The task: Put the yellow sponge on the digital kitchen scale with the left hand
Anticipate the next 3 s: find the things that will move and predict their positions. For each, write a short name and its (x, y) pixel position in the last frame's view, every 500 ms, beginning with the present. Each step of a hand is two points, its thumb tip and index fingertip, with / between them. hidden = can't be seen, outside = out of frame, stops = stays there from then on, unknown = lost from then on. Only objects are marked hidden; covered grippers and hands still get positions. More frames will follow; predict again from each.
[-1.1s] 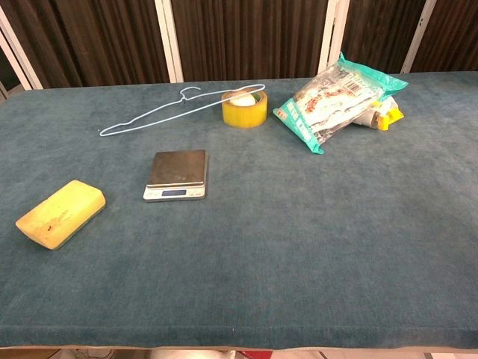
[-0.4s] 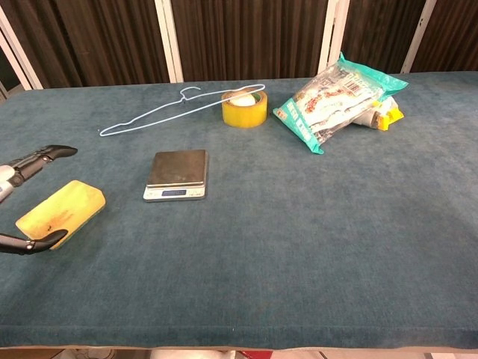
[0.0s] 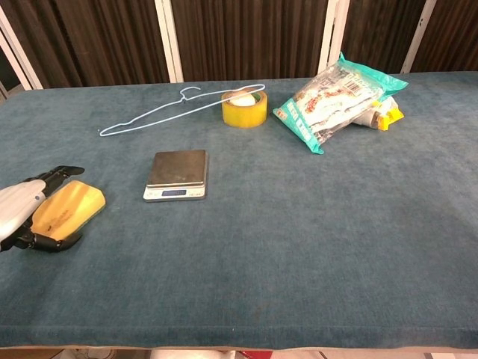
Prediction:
yellow sponge: (61, 214) (61, 209) (104, 150) (152, 152) (162, 159) stops
five-fingered robot hand: (81, 235)/(84, 170) (77, 224)/(73, 158) (122, 164)/(114, 95) (165, 167)/(161, 103) (174, 175)/(174, 114) (181, 171)/(183, 107) (98, 206)/(110, 126)

